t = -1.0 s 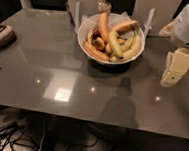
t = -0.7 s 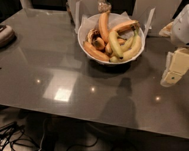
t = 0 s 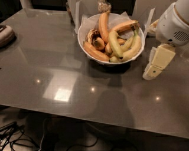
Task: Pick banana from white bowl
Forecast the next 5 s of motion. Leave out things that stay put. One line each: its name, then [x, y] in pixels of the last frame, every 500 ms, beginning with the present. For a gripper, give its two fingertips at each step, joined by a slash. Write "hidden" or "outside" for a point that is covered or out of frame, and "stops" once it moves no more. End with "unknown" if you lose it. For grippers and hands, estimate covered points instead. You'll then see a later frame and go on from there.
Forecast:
robot gripper: [147, 78]/[147, 30] [134, 70]/[141, 26] [133, 69]/[142, 26] [122, 63]/[140, 29] [116, 56]/[138, 30] [111, 49]/[136, 30] [107, 42]/[133, 29] [100, 39]/[127, 33] [102, 38]/[123, 36] [103, 39]/[122, 37] [104, 40]/[121, 38]

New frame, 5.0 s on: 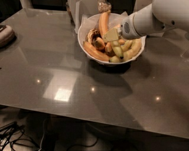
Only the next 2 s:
yellow-green banana: [116, 44] [116, 44] [117, 44] [118, 42] [120, 39]
robot gripper: [104, 40]/[121, 38] [107, 41]/[119, 39] [109, 41]/[118, 38] [110, 39]/[118, 37] [111, 36]/[120, 33]

